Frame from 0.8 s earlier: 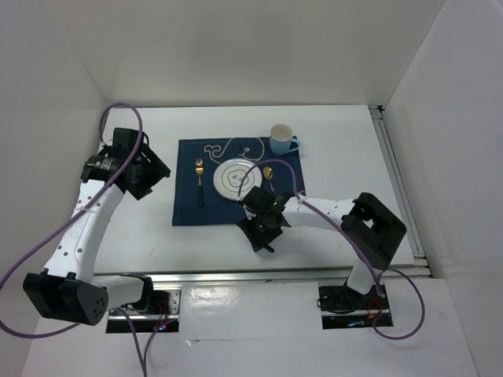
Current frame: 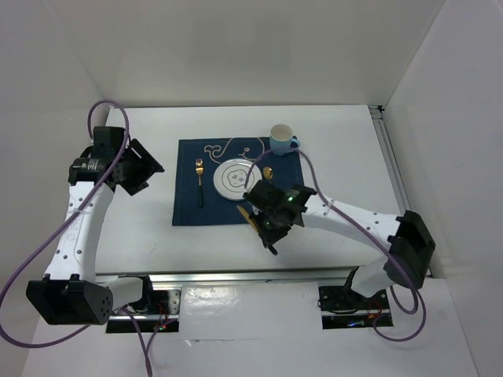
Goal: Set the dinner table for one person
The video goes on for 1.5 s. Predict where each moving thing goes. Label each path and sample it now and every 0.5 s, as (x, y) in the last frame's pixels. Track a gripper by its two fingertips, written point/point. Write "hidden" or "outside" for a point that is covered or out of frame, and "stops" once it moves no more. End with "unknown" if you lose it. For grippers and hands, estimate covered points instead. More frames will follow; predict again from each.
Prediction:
gold knife with dark handle: (257, 230) (286, 183) stops
robot's right gripper: (267, 244)/(270, 242) (287, 196)/(290, 196) (286, 199)/(293, 198) (291, 169)/(317, 173)

